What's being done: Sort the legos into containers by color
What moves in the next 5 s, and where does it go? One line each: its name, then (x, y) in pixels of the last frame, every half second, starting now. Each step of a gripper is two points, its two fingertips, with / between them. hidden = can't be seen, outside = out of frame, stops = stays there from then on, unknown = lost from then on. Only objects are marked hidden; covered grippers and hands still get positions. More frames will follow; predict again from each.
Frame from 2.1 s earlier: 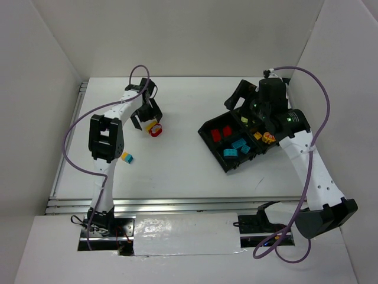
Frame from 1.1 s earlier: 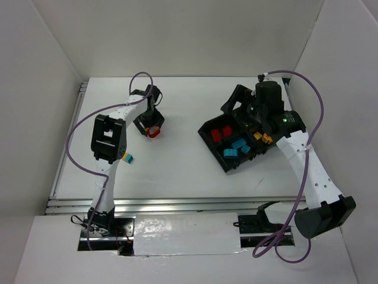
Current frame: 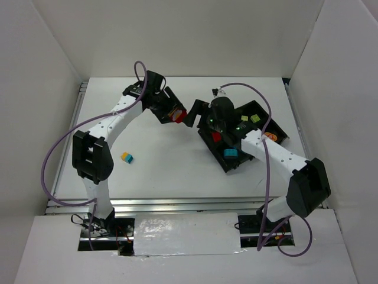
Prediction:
red rounded lego with flower print: (179, 116) (178, 118) (178, 117) (182, 113) (194, 110) (219, 105) (223, 122) hidden hidden hidden (221, 130)
long yellow lego brick: (174, 112) (175, 114) (174, 113) (177, 111) (180, 123) (178, 132) (178, 133) (178, 133) (179, 134) (179, 132) (220, 115)
robot's left gripper: (174, 120)/(185, 110) (177, 123)/(187, 112) (177, 122)/(187, 111) (173, 119)/(187, 107) (152, 109)/(164, 100) (143, 107)/(158, 100) (136, 115)/(153, 107) (111, 127)/(128, 116) (109, 131)/(126, 119) (111, 131)/(127, 120) (111, 136)/(128, 125)
robot's right gripper: (183, 120)/(199, 124) (175, 119)/(187, 123) (175, 115)/(181, 117) (174, 113)/(180, 115) (195, 108)/(199, 109) (216, 101)/(223, 103) (221, 110)/(236, 115) (171, 119)/(187, 119) (174, 134)/(188, 133) (174, 135)/(180, 135) (220, 89)/(226, 92)

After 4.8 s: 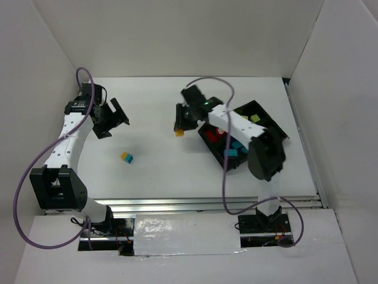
long yellow lego brick: (179, 130) (261, 108) (266, 132) (264, 139) (263, 141) (263, 141) (263, 141) hidden hidden hidden hidden
small yellow lego brick: (125, 156) (125, 156) (125, 156) (125, 156) (125, 156) (125, 156) (128, 153) (143, 134) (164, 122) (164, 120) hidden
small teal lego brick: (129, 159) (129, 159) (129, 159) (129, 159) (129, 159) (129, 159) (132, 156) (147, 137) (168, 125) (167, 123) (168, 126)
robot's left gripper: (111, 134)/(128, 123) (109, 137)/(126, 126) (105, 139)/(123, 127) (104, 148)/(122, 136) (111, 160)/(125, 147) (120, 161)/(130, 150) (125, 161)/(129, 155) (146, 133)/(152, 127) (166, 125)/(171, 119) stops
robot's right gripper: (176, 129)/(183, 129) (265, 118)/(271, 123) (264, 124)/(276, 135) (231, 111)/(249, 119) (210, 114)/(228, 120) (204, 121)/(222, 126) (202, 121)/(221, 126) (177, 130)/(191, 135) (169, 125)/(179, 128) (165, 126)/(173, 128) (164, 121)/(169, 122)

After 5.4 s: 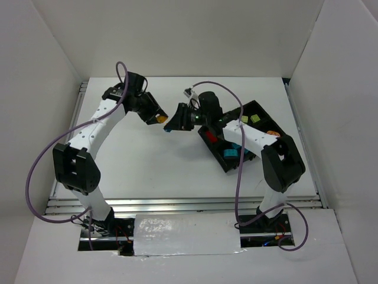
small yellow lego brick: (161, 119) (153, 114) (161, 109) (184, 117) (200, 118) (205, 116) (208, 116) (224, 118) (263, 130) (264, 138) (264, 138)
small teal lego brick: (168, 128) (214, 136) (236, 145) (238, 148) stops
robot's left gripper: (161, 121)/(166, 116) (147, 115)/(153, 110) (160, 111)/(166, 107) (186, 113)/(191, 112) (201, 119)/(203, 122) (207, 115)/(208, 119) (204, 112)/(210, 120) (193, 109)/(205, 114) (150, 113)/(168, 111) (142, 120)/(160, 117) (124, 111)/(144, 106)
robot's right gripper: (165, 127)/(169, 128) (213, 132)/(219, 135) (239, 133)/(253, 143) (223, 120)/(238, 133) (201, 109)/(207, 127) (200, 112)/(200, 118) (199, 113)/(200, 119) (218, 112)/(220, 117) (264, 126)/(266, 130) (264, 124)/(273, 138) (257, 97)/(274, 110)

